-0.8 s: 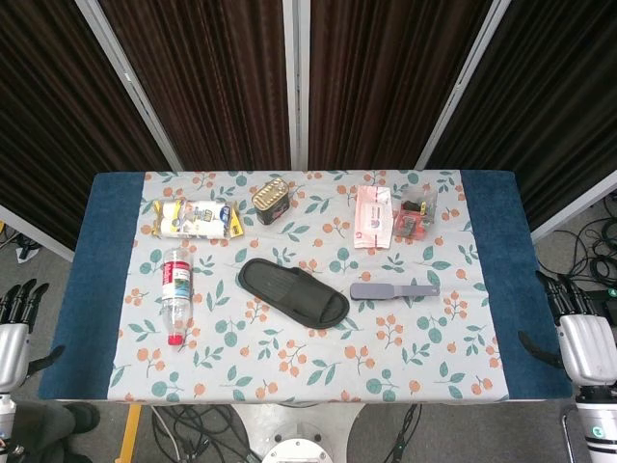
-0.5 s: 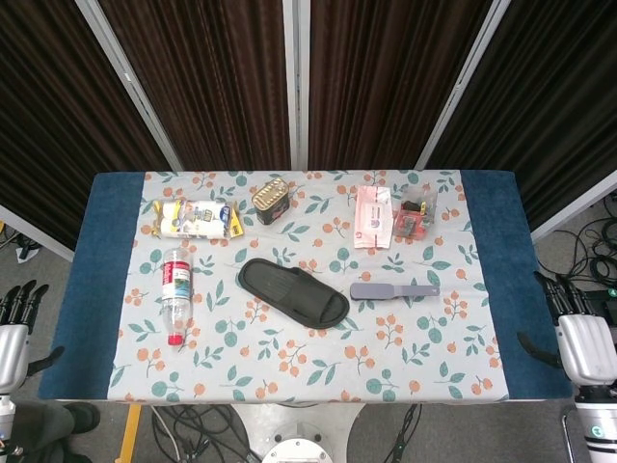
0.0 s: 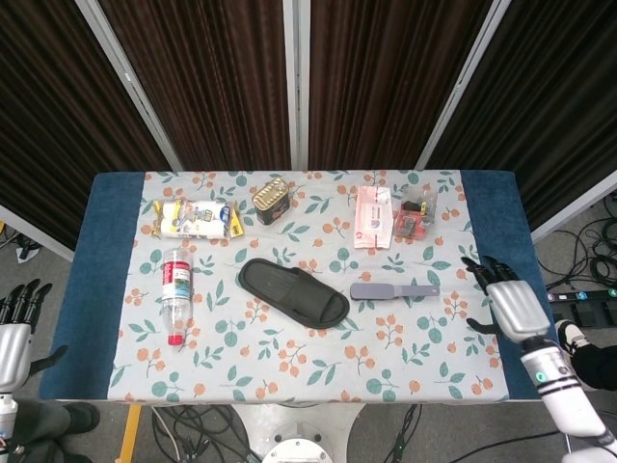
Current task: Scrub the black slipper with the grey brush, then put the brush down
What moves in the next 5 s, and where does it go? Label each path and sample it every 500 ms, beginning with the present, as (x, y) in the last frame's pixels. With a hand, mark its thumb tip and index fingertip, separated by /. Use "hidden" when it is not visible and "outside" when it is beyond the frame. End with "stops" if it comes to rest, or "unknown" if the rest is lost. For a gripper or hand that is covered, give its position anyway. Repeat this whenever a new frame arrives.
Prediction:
grey brush: (392, 290) (392, 290) (392, 290) (391, 290) (391, 285) (394, 277) (389, 272) (374, 274) (362, 282) (338, 282) (340, 299)
left robot hand: (67, 346)/(51, 284) (67, 347)/(50, 285) (65, 349)/(48, 287) (62, 351)/(44, 289) (68, 344)/(53, 282) (120, 307)/(125, 256) (212, 293)/(239, 249) (252, 302)/(285, 260) (259, 303)/(288, 266) stops
right robot hand: (468, 320)/(462, 258) (426, 308)/(418, 273) (407, 305)/(401, 281) (402, 305)/(399, 283) (400, 298)/(400, 280) (406, 285)/(408, 270) (405, 277)/(404, 263) (389, 279)/(387, 265) (375, 286)/(373, 272) (352, 285)/(347, 271) (358, 302)/(349, 289)

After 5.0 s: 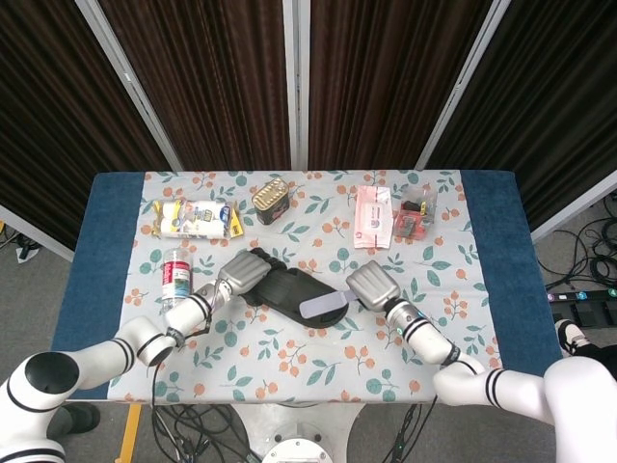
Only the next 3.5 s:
grey brush: (340, 299) (340, 300) (339, 294) (340, 292) (367, 288) (387, 283) stops
left robot hand: (258, 304)/(285, 267) (258, 304)/(285, 268) (257, 305)/(284, 268) (257, 305)/(284, 268) (252, 302)/(284, 260) (233, 290)/(260, 239) (164, 290)/(175, 230) (84, 315)/(76, 252)
right robot hand: (358, 302)/(349, 289) (357, 302)/(348, 289) (355, 296)/(347, 282) (355, 294)/(347, 280) (382, 292)/(378, 278) (403, 290)/(399, 275) (417, 302)/(399, 255) (487, 313)/(485, 252)

